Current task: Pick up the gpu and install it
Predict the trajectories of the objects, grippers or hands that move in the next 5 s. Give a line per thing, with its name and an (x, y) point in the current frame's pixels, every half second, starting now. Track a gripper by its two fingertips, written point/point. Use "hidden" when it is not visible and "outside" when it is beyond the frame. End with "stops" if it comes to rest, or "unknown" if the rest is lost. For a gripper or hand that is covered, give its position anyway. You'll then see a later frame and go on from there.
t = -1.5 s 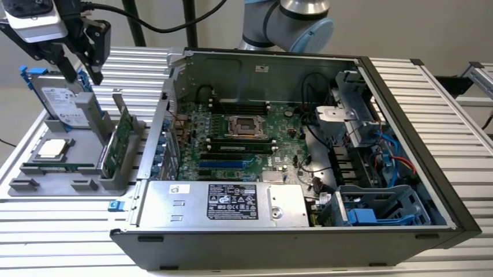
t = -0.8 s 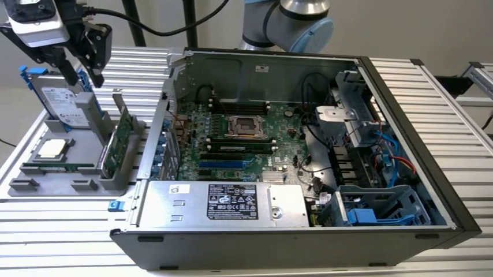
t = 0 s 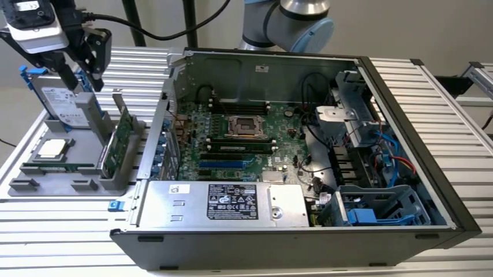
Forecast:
gripper: (110, 84)/(55, 80) (109, 87)/(54, 84) (109, 90)/(53, 86) (108, 92)/(52, 89) (108, 95)/(52, 92) (108, 97)/(52, 94) (107, 100)/(51, 96) (107, 102)/(51, 99) (107, 104)/(51, 101) stops

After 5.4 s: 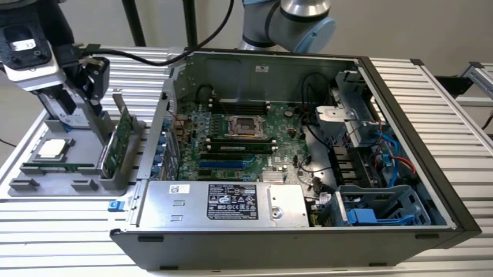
gripper: (108, 109)/(52, 106) (108, 111)/(53, 108) (109, 113)/(54, 109) (109, 114)/(55, 111) (110, 114)/(55, 111) (110, 115)/(55, 112) (111, 117)/(56, 113) (111, 118)/(57, 115) (112, 119)/(58, 116) stops

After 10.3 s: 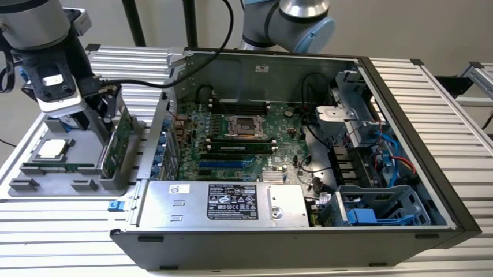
gripper: (118, 126)/(68, 123) (119, 127)/(69, 124) (119, 128)/(70, 126) (120, 130)/(70, 127) (120, 131)/(71, 128) (121, 132)/(72, 129) (121, 133)/(73, 130) (122, 134)/(73, 132) stops

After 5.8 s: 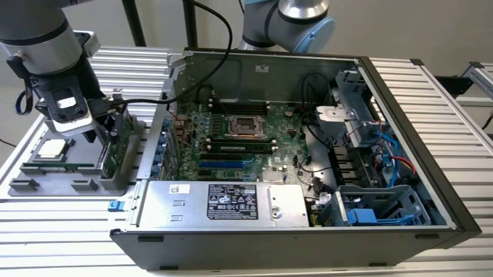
gripper: (124, 139)/(76, 136) (124, 140)/(77, 137) (124, 141)/(78, 138) (125, 141)/(78, 139) (125, 142)/(79, 140) (126, 143)/(80, 141) (126, 144)/(80, 142) (127, 146)/(81, 143) stops

